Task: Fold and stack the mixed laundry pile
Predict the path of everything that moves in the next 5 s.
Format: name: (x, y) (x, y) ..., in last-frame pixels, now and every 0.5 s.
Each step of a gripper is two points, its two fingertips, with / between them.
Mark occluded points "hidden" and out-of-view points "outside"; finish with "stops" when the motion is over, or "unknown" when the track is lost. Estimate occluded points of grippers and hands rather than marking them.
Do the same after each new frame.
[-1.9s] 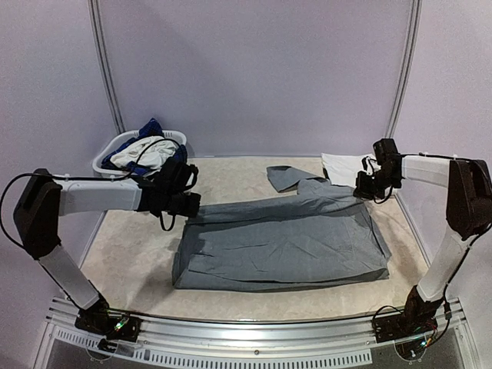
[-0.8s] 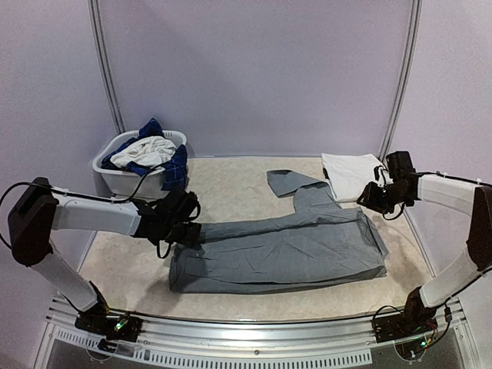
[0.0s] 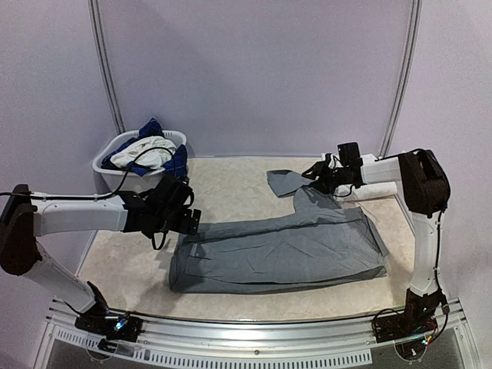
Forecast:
robot's right gripper: (304, 174)/(311, 184) (301, 175)/(306, 186) (304, 177)/(309, 188) (298, 174)/(302, 185) (296, 177)/(301, 188) (297, 183)/(302, 193) (298, 181)/(301, 189) (301, 180)/(301, 180) (300, 171)/(300, 172) (311, 158)/(311, 158) (321, 171)/(321, 171)

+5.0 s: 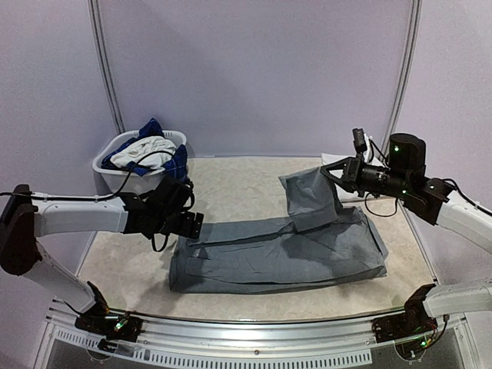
grey button-up shirt: (285, 245) (282, 250) (282, 255) (284, 258) (284, 258) (284, 258) (284, 258) (284, 258) (285, 258) (284, 258) (280, 254)
robot's left gripper: (174, 217)/(201, 224) (187, 217)/(212, 227) (197, 221)/(221, 235) (201, 224)/(224, 238) (294, 279)/(304, 310) (340, 293)/(348, 324) (354, 294)/(357, 307) (364, 301)/(364, 301) (381, 291)/(381, 291) (356, 276)/(356, 276) (315, 219)/(315, 219)
robot's right gripper: (321, 170)/(321, 171) (336, 196)/(336, 196) (358, 219)/(358, 219) (365, 229)/(366, 230) (362, 201)/(370, 205) (370, 195)/(379, 198) (371, 199)/(379, 202) (372, 199)/(380, 202) (372, 195)/(380, 197) (367, 194)/(376, 196) (353, 189)/(362, 192)

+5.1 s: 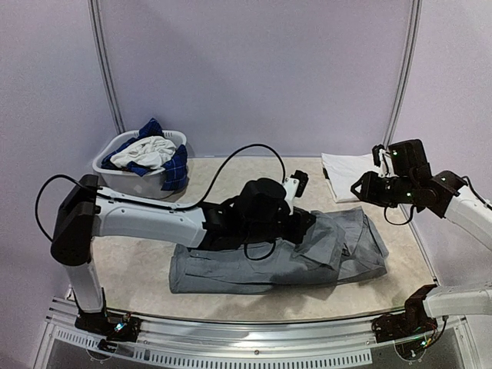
robot's left gripper: (313, 218)/(313, 218) (274, 212)/(274, 212) (258, 208)/(258, 208) (248, 207)/(248, 207) (226, 207)/(252, 209) (287, 216)/(304, 236) (280, 231)/(286, 254) (286, 231)/(290, 250) (284, 234)/(284, 234) (226, 196)/(226, 196) (194, 221)/(200, 222)
robot's right gripper: (352, 189)/(360, 191) (339, 192)/(347, 194) (325, 191)/(333, 194) (319, 191)/(326, 194) (311, 200)/(318, 203) (320, 213)/(327, 215) (332, 213)/(339, 216) (332, 217)/(339, 220) (331, 217)/(338, 220) stops

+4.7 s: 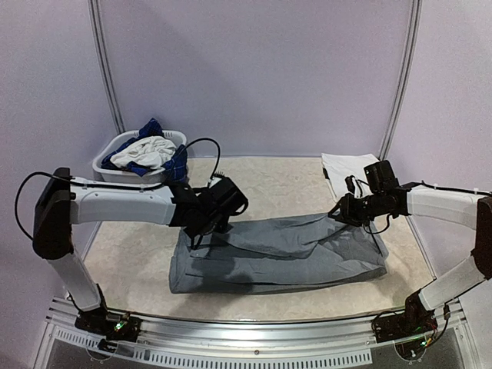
grey button-up shirt: (279, 254) (279, 254) (279, 254) (271, 252) (261, 249) (247, 241) (244, 237) (251, 239) stops
robot's left gripper: (211, 212)/(211, 212) (170, 223)/(184, 222) (192, 200)/(214, 205) (226, 214)/(240, 218) (209, 229)/(222, 234) (186, 241)/(200, 245) (197, 245)/(212, 246) (201, 254)/(219, 256) (177, 259)/(195, 264) (170, 272)/(186, 276) (168, 270)/(183, 274)
robot's right gripper: (329, 215)/(335, 218) (328, 215)/(335, 219) (328, 238)/(344, 243) (339, 254)/(357, 260) (314, 228)/(331, 233) (285, 200)/(300, 204) (278, 181)/(291, 186) (273, 157)/(286, 163) (280, 198)/(304, 206) (247, 286)/(270, 287) (261, 321)/(281, 323)

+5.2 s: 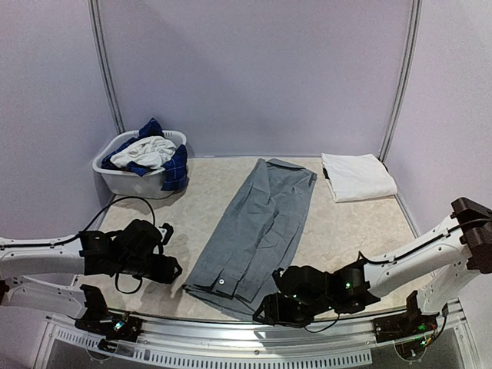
grey button-up shirt: (253, 240) (253, 240) (253, 240) (264, 243) (265, 243) (267, 240) (268, 237) (270, 230) (272, 215) (274, 210) (274, 209)
robot's left gripper: (167, 268)/(182, 272) (167, 268)/(181, 272) (168, 269)/(182, 273) (176, 283)/(189, 289) (189, 299)/(202, 306) (201, 298)/(208, 301) (215, 290)/(215, 290) (226, 261)/(226, 261) (232, 226)/(232, 226) (244, 195)/(244, 195) (245, 197)/(245, 197)
robot's right gripper: (254, 318)/(273, 321) (256, 320)/(266, 321) (262, 319)/(262, 319) (291, 322)/(292, 322) (292, 321)/(293, 321) (288, 321)/(288, 321) (297, 315)/(298, 315) (302, 277)/(302, 277) (308, 233)/(308, 233) (313, 202)/(313, 202) (313, 202)/(313, 202)

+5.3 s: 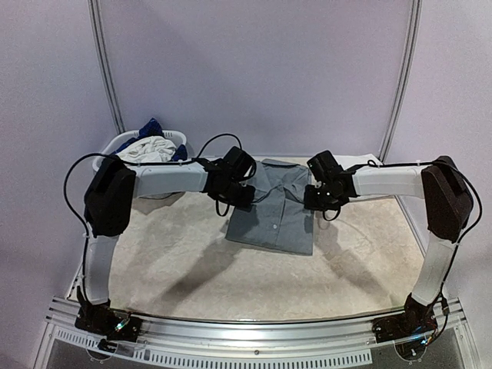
robot's left gripper: (245, 200)/(245, 200) (242, 198)/(250, 200) (221, 178)/(237, 182) (224, 214)/(231, 216) (237, 218)/(243, 220) (240, 224)/(245, 226) (236, 223)/(243, 226) (228, 240)/(235, 243) (219, 228)/(232, 233) (214, 237)/(226, 242) (211, 237)/(223, 241)
robot's right gripper: (312, 204)/(312, 204) (309, 199)/(315, 200) (294, 179)/(304, 182) (257, 210)/(259, 211) (258, 218)/(261, 219) (258, 222)/(261, 223) (255, 212)/(260, 214) (286, 224)/(294, 226) (304, 248)/(318, 254) (308, 251)/(318, 260) (300, 247)/(305, 253)

